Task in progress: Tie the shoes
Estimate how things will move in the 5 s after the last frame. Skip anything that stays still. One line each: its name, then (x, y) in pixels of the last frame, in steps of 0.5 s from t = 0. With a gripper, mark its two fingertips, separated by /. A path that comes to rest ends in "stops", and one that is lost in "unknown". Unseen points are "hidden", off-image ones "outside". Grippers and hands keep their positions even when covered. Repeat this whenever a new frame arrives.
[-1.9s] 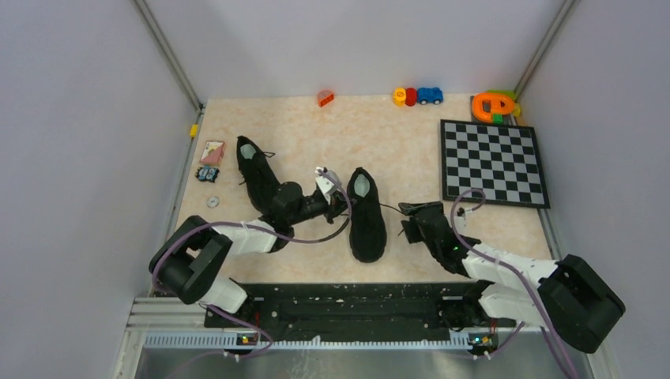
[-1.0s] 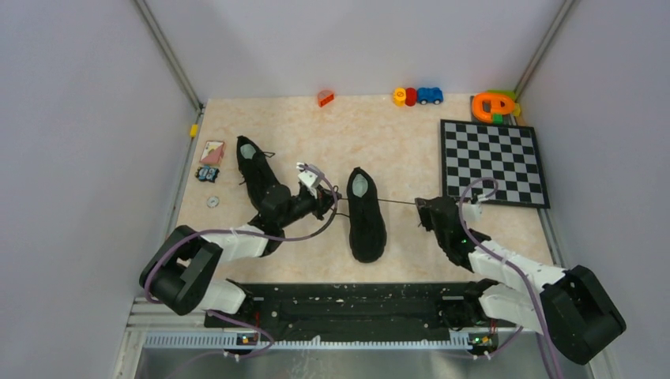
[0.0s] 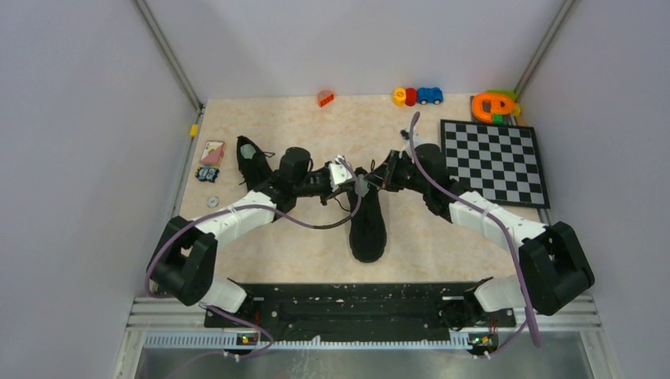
robot's left gripper: (352, 187)/(352, 187) (362, 190)/(362, 190) (368, 189)/(368, 189) (370, 188)/(370, 188) (370, 189)/(370, 189) (364, 192)/(364, 192) stops
robot's right gripper: (366, 177)/(366, 177) (370, 169)/(370, 169) (369, 167)/(369, 167) (367, 166)/(367, 166) (372, 159)/(375, 160) (374, 168)/(386, 173) (377, 181)/(382, 189) (374, 179)/(375, 182) (371, 183)/(372, 185) (371, 183)/(371, 183) (368, 179)/(368, 180)

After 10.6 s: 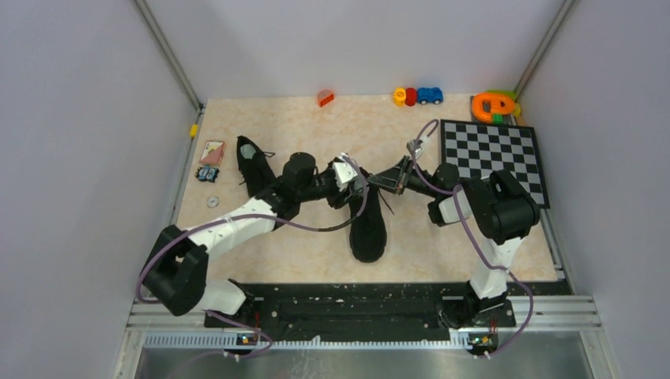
robot's left gripper: (355, 177)/(361, 193) (336, 151)/(358, 161) (351, 162)/(364, 156) (360, 169)/(369, 161) (368, 175)/(374, 170) (372, 178)/(376, 173) (374, 181)/(377, 179) (373, 183)/(384, 173) (373, 184)/(379, 178) (376, 184)/(376, 184) (362, 167)/(362, 167)

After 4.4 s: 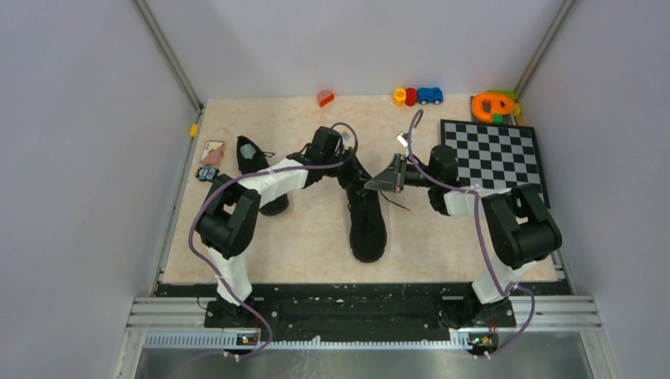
robot's left gripper: (376, 184)/(376, 184) (362, 167)/(362, 167) (361, 181)/(361, 181) (360, 175)/(360, 175) (362, 179)/(362, 179) (363, 178)/(363, 178) (363, 169)/(363, 169) stops

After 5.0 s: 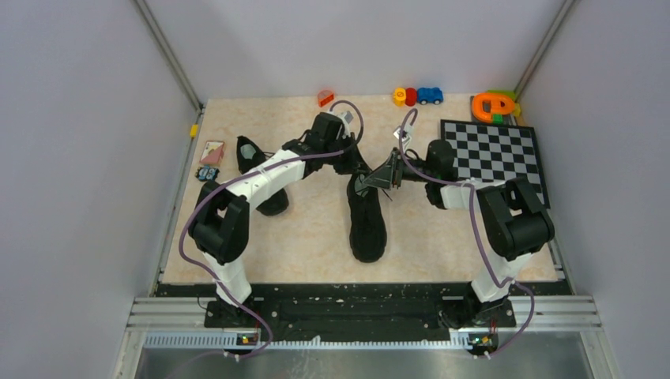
robot's left gripper: (369, 169)/(369, 169) (369, 168)/(369, 168) (369, 168)/(369, 168) (369, 168)/(369, 168) (368, 168)/(369, 168) (362, 170)/(364, 169) (363, 175)/(366, 174) (363, 177)/(363, 177) (359, 185)/(359, 185) (368, 194)/(368, 194) (371, 195)/(371, 195)

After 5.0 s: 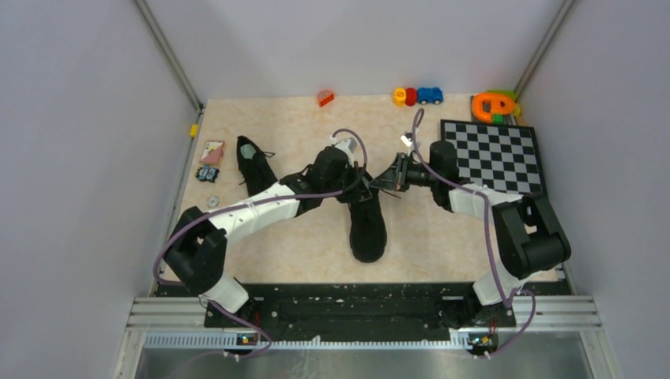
robot's left gripper: (371, 195)/(371, 195) (370, 194)/(370, 194) (363, 187)/(363, 187) (351, 182)/(356, 182) (354, 182)/(359, 181) (359, 184)/(365, 182) (353, 179)/(359, 176) (358, 184)/(364, 181) (363, 183)/(365, 182) (360, 177)/(360, 177) (357, 181)/(364, 177)

